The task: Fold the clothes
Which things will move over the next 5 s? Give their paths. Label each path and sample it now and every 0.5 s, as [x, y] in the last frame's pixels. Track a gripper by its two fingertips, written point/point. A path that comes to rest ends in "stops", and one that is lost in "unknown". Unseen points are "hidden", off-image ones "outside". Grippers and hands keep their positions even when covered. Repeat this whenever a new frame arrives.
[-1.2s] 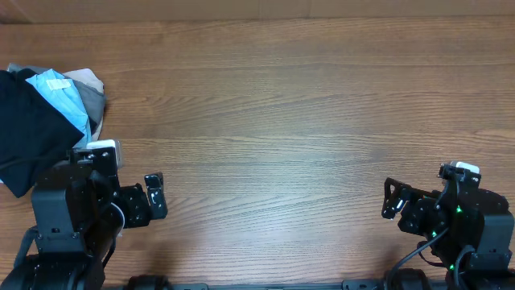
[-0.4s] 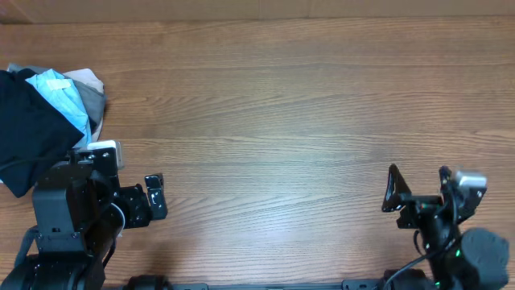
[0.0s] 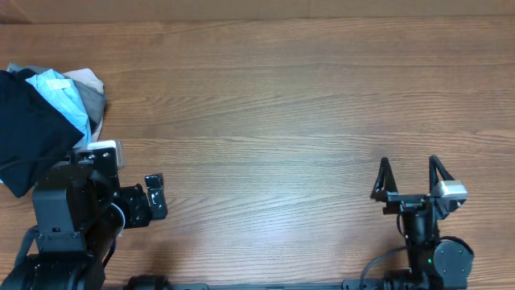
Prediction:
robot's left gripper: [110, 185]/[162, 178] [110, 185]/[162, 178] [110, 185]/[162, 178] [104, 188]/[157, 181] [133, 187]/[178, 185] [139, 172]/[181, 170] stops
robot's right gripper: [384, 158]/[430, 157] [372, 163]/[414, 163] stops

